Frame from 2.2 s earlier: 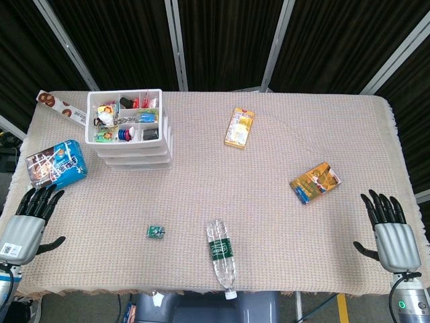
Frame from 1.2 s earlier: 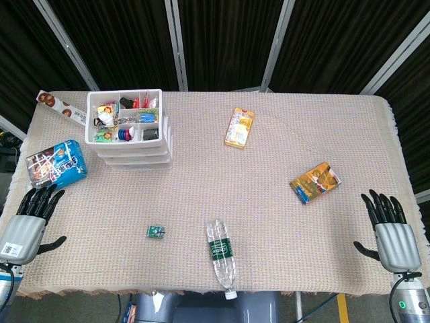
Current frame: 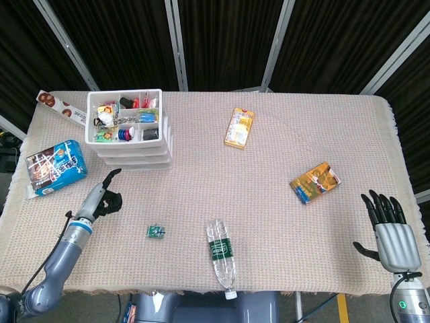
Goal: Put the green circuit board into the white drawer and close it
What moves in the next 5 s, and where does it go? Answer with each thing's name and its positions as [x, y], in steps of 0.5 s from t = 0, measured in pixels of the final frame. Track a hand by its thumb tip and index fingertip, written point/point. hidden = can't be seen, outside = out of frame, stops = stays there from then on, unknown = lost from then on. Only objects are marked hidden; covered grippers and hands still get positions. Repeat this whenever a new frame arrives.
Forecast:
left robot hand: [120, 206]/[121, 170] [128, 197]/[128, 164] [134, 193]/[133, 162] [140, 190]/[138, 161] [143, 189]/[142, 160] [144, 187]/[144, 160] [144, 189]/[146, 163] [144, 190]/[150, 167] [134, 201]/[142, 180] [118, 199]/[123, 163] [110, 193]/[117, 165]

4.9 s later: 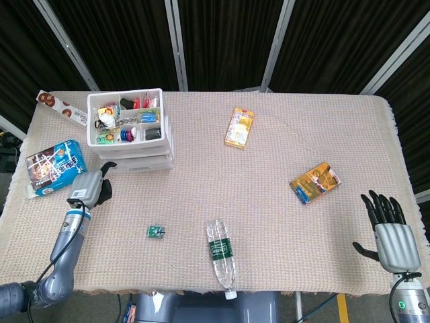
green circuit board: [156, 231] [156, 231] [156, 231] [156, 231] [156, 231] [156, 231] [156, 231] [156, 231] [157, 232] [157, 222] [140, 194]
translucent white drawer: [136, 153] [136, 156] [135, 168] [134, 177] stops
left robot hand: [110, 193]/[116, 165] [113, 192]/[119, 167] [112, 196]/[119, 184] [108, 204]/[114, 188] [116, 209]/[114, 168] [117, 223]/[126, 182] [131, 245]/[144, 217] [144, 243]/[155, 220] [154, 239]/[162, 220] [154, 228]/[161, 212] [136, 201]/[142, 184]

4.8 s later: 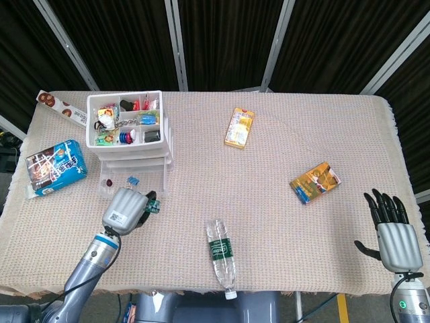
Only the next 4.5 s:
green circuit board: [152, 206] [122, 176] [126, 174] [127, 175] [127, 175] [127, 175] [128, 172] [128, 164] hidden hidden
translucent white drawer: [134, 178] [134, 178] [134, 178] [134, 178] [134, 178] [134, 178] [135, 174] [134, 166] [134, 156] [135, 151]
left robot hand: [148, 213]/[155, 196] [119, 184]/[122, 166] [123, 186]/[127, 163] [123, 185]/[131, 166] [131, 207]/[140, 193] [133, 219]/[142, 206] [135, 215]/[144, 202] [134, 205]/[141, 191] [131, 192]/[137, 178] [128, 182]/[131, 168]

